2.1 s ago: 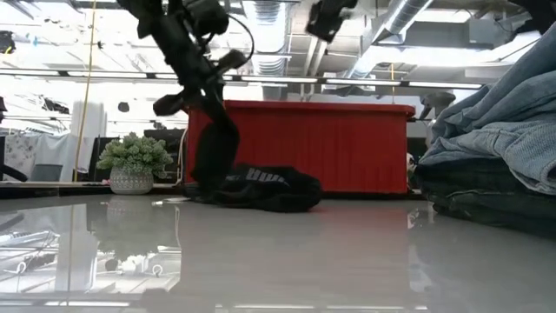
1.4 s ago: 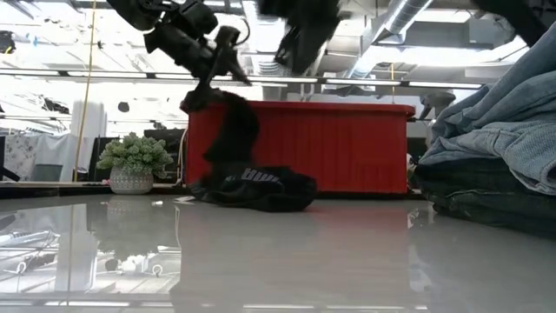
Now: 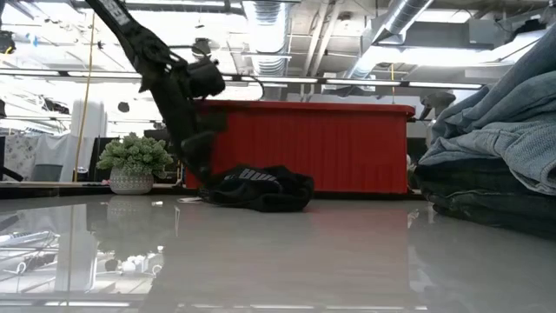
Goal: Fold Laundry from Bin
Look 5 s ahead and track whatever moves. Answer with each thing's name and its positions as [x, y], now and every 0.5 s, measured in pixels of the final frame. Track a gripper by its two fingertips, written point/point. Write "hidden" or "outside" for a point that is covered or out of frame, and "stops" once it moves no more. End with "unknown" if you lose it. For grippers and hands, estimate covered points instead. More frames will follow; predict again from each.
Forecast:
black Puma boxer briefs: [258, 188] [259, 189] [275, 156] [262, 133] [250, 110] [241, 97] [238, 100] [241, 98] [246, 95] [332, 120] [397, 131]
robot's left gripper: [204, 178]/[210, 180] [194, 204]/[196, 204] [242, 67]/[242, 67] outside outside outside outside outside outside [224, 33]/[227, 10] [233, 89]/[226, 77]
robot's right gripper: outside outside outside outside [299, 18]/[301, 25] [282, 64]/[290, 76] [259, 97]/[273, 114] [249, 100]/[262, 117] [253, 94]/[253, 94] [333, 68]/[333, 68] [405, 70]/[405, 70]

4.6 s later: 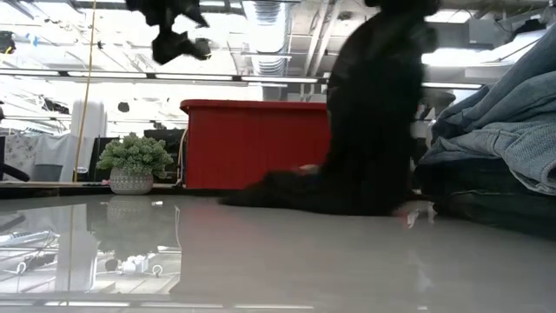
black Puma boxer briefs: [361, 129] [410, 132] [423, 137] [424, 139] [424, 140] [424, 140] [424, 140] [424, 140] [424, 139] [415, 135] [378, 126]
robot's left gripper: [209, 52]/[213, 25] [256, 110]/[249, 99] [325, 124]/[311, 129] [321, 125]/[300, 121] [318, 136]/[288, 137] [295, 67]/[277, 63] [281, 75]/[267, 81] [333, 113]/[313, 132] [344, 155]/[324, 182] [344, 173]/[335, 185] [301, 93]/[301, 93]
robot's right gripper: [360, 67]/[360, 67] [440, 76]/[440, 76] [553, 82]/[552, 82] outside outside outside outside outside outside outside [517, 76]/[517, 76]

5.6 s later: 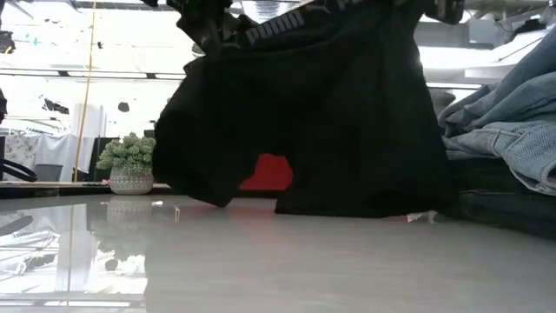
black Puma boxer briefs: [311, 116] [300, 126] [328, 149] [329, 153] [324, 159] [317, 171] [308, 184] [313, 186] stops
robot's left gripper: [221, 66]/[221, 66] [216, 89]/[216, 89] [203, 131]/[189, 124] [244, 111]/[231, 104] [256, 135]/[248, 133] [235, 118]/[231, 118] [247, 117]/[246, 116] [265, 118]/[263, 114] [267, 125]/[259, 124] [270, 143]/[265, 147] [272, 174]/[269, 183]
robot's right gripper: [396, 11]/[396, 11] [383, 55]/[383, 55] [382, 58]/[382, 58] [377, 62]/[377, 62] [373, 67]/[373, 67] [376, 127]/[376, 127] [395, 178]/[395, 178] [384, 185]/[384, 185] [380, 184]/[380, 184] [375, 184]/[375, 184] [373, 184]/[373, 184]

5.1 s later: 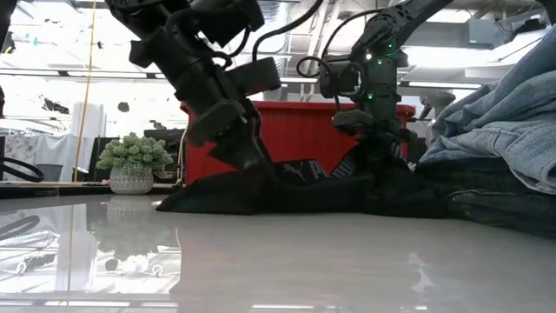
black Puma boxer briefs: [313, 186] [313, 186] [313, 186] [313, 186] [308, 181] [298, 166] [270, 119] [242, 75] [238, 53] [236, 67] [226, 67]
robot's left gripper: [271, 174]/[268, 184] [279, 157]/[281, 166] [268, 165]/[274, 174] [265, 172]/[271, 178] [263, 186]/[264, 188] [251, 126]/[251, 126] [198, 47]/[198, 47] outside outside outside outside
robot's right gripper: [373, 184]/[373, 184] [373, 184]/[373, 184] [372, 184]/[372, 184] [372, 184]/[372, 184] [369, 183]/[369, 183] [359, 155]/[359, 155] [350, 78]/[350, 78] [347, 3]/[347, 4] outside outside [387, 25]/[386, 26]

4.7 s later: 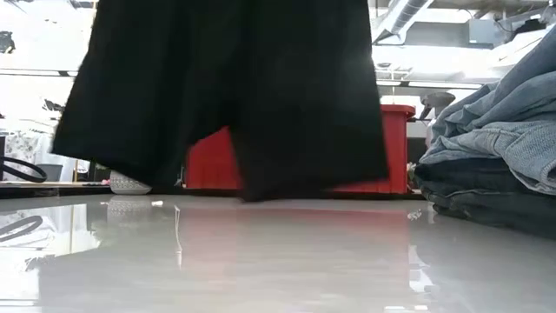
black Puma boxer briefs: [228, 80] [225, 58] [223, 35] [213, 43] [191, 98] [196, 138] [207, 174] [235, 193] [233, 197] [228, 199] [224, 201]
robot's left gripper: outside outside outside outside outside [54, 80]/[54, 80] [96, 138]/[96, 138] [124, 131]/[125, 131] [147, 133]/[152, 123] [152, 164]/[153, 162] [132, 208]/[132, 208]
robot's right gripper: outside [372, 6]/[372, 6] outside outside outside [313, 100]/[313, 100] [292, 143]/[292, 143] [298, 157]/[305, 159] [301, 158]/[315, 162] [296, 144]/[307, 152] [234, 128]/[241, 129]

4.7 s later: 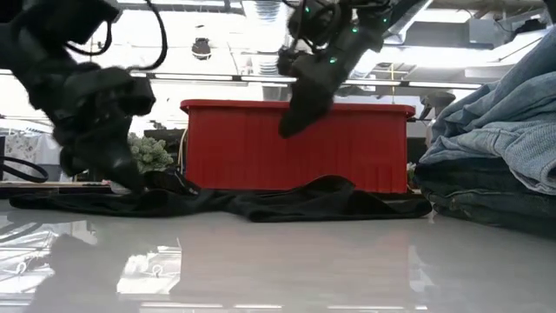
black Puma boxer briefs: [226, 200] [223, 201] [219, 203] [217, 203] [217, 202] [217, 201] [217, 201] [217, 204] stops
robot's left gripper: [143, 184]/[143, 184] [119, 223]/[119, 223] [98, 222]/[98, 222] [93, 224]/[93, 224] [90, 224]/[90, 224] [86, 223]/[86, 223] [85, 223]/[85, 223] [116, 165]/[116, 165] [164, 144]/[164, 144] [174, 169]/[174, 169] [167, 218]/[167, 218]
robot's right gripper: [279, 134]/[284, 140] [204, 137]/[213, 139] [138, 158]/[147, 157] [183, 162]/[195, 154] [206, 125]/[216, 130] [237, 155]/[231, 164] [252, 180]/[254, 178] [289, 122]/[289, 128] [327, 165]/[327, 165] [327, 204]/[327, 204] [350, 208]/[350, 208]

